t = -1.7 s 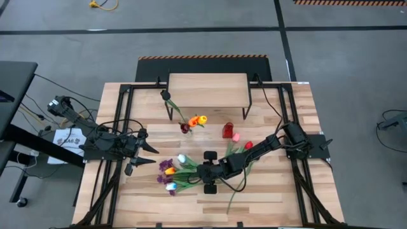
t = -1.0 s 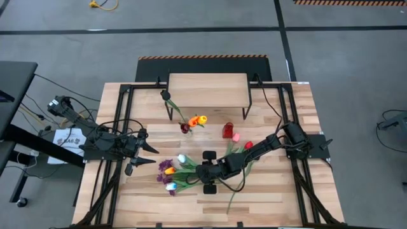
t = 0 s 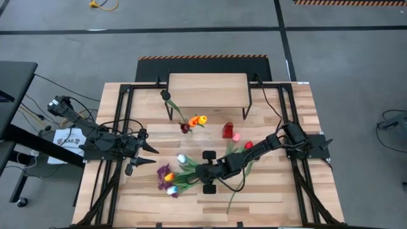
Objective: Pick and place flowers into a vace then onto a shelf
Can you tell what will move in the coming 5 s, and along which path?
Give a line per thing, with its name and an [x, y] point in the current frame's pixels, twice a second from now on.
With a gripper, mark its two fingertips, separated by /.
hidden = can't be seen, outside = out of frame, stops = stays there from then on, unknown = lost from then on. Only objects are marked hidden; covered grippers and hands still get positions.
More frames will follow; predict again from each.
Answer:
orange-yellow tulip: [188, 174] [188, 174] [187, 174] [186, 175] [184, 177] [180, 181] [177, 179] [174, 177] stops
robot's left gripper: [159, 154]/[156, 161] [159, 154]/[156, 161] [159, 154]/[156, 161] [159, 154]/[156, 161] [159, 153]/[156, 160] [159, 151]/[157, 158] [157, 147]/[155, 155] [157, 145]/[155, 154] [162, 144]/[160, 153] [163, 148]/[161, 157] [162, 151]/[160, 160]
robot's right gripper: [199, 173]/[199, 173] [199, 172]/[199, 172] [199, 171]/[199, 171] [198, 171]/[198, 171] [198, 173]/[198, 173] [194, 177]/[194, 177] [175, 183]/[175, 183] [162, 162]/[162, 162] [182, 176]/[182, 176] [188, 180]/[188, 180] [193, 182]/[193, 177]

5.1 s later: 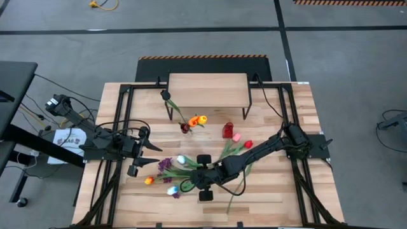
orange-yellow tulip: [173, 177] [173, 177] [173, 177] [173, 177] [173, 177] [173, 179] [173, 187] [174, 198] [169, 200] [154, 189] [140, 178]
robot's left gripper: [162, 151]/[160, 160] [162, 151]/[160, 160] [162, 151]/[160, 160] [162, 152]/[160, 160] [162, 151]/[160, 160] [162, 151]/[160, 160] [162, 151]/[160, 160] [162, 151]/[160, 160] [162, 150]/[159, 159] [166, 153]/[165, 162] [170, 156]/[168, 166]
robot's right gripper: [194, 181]/[194, 177] [197, 179]/[197, 174] [197, 179]/[197, 175] [197, 180]/[197, 176] [195, 181]/[195, 176] [195, 179]/[195, 177] [196, 178]/[196, 178] [195, 177]/[195, 177] [198, 207]/[198, 207] [172, 174]/[172, 174] [170, 171]/[170, 171]

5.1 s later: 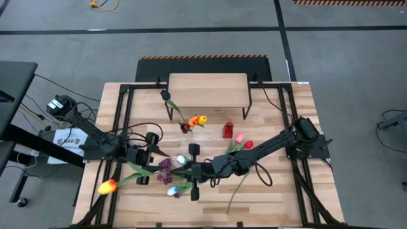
orange-yellow tulip: [137, 176] [139, 176] [140, 176] [139, 177] [139, 172] [140, 170] [142, 158] [142, 142] [143, 129] [152, 120] [161, 113]
robot's left gripper: [170, 157]/[168, 167] [172, 161]/[170, 170] [168, 159]/[165, 169] [169, 160]/[167, 170] [168, 164]/[165, 173] [164, 162]/[162, 172] [165, 163]/[165, 163] [161, 140]/[161, 140] [160, 125]/[160, 125] [166, 116]/[166, 116] [173, 112]/[173, 112]
robot's right gripper: [170, 171]/[170, 171] [170, 170]/[170, 170] [171, 168]/[171, 168] [171, 169]/[171, 169] [172, 169]/[172, 169] [172, 169]/[172, 169] [173, 170]/[173, 167] [181, 178]/[184, 165] [188, 196]/[190, 183] [192, 204]/[193, 191] [194, 208]/[194, 195]

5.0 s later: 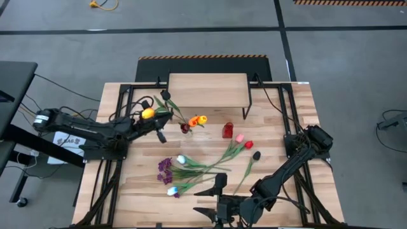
orange-yellow tulip: [161, 113] [162, 119] [163, 125] [162, 128] [164, 128] [170, 129] [170, 128] [169, 129] [165, 127] [165, 124] [166, 122]
robot's left gripper: [173, 112]/[173, 112] [176, 112]/[177, 113] [177, 112]/[180, 119] [170, 113]/[175, 124] [170, 111]/[175, 122] [176, 111]/[180, 122] [172, 110]/[175, 121] [174, 114]/[176, 126] [173, 117]/[174, 129] [169, 114]/[170, 125] [165, 108]/[167, 120]
robot's right gripper: [194, 208]/[194, 195] [194, 208]/[195, 195] [194, 208]/[195, 194] [194, 207]/[195, 194] [193, 206]/[194, 192] [192, 203]/[193, 190] [190, 199]/[192, 186] stops

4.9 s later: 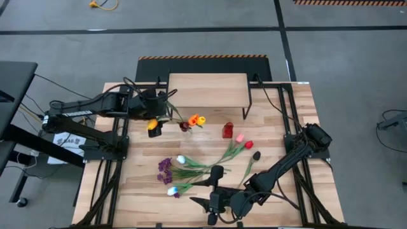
orange-yellow tulip: [166, 122] [167, 123] [167, 123] [171, 121] stops
robot's left gripper: [166, 108]/[168, 120] [168, 111]/[169, 123] [173, 111]/[173, 123] [175, 109]/[175, 122] [173, 109]/[173, 121] [168, 107]/[168, 119] [168, 106]/[168, 118] [168, 109]/[169, 121] stops
robot's right gripper: [190, 197]/[191, 184] [190, 196]/[191, 184] [190, 196]/[191, 184] [190, 196]/[191, 184] [192, 199]/[193, 187] [192, 199]/[193, 186] [191, 196]/[192, 183] [191, 196]/[192, 184] [192, 198]/[193, 185] [183, 186]/[184, 174] [182, 174]/[181, 167]

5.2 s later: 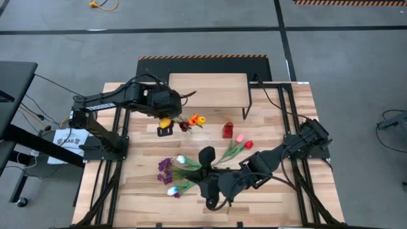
robot's right gripper: [186, 175]/[185, 174] [189, 157]/[189, 157] [184, 134]/[184, 126] [179, 124]/[179, 112] [174, 123]/[174, 112] [173, 120]/[173, 112] [174, 113]/[174, 113] [175, 119]/[175, 116] [173, 122]/[173, 112] [172, 123]/[171, 116] [170, 122]/[170, 114]

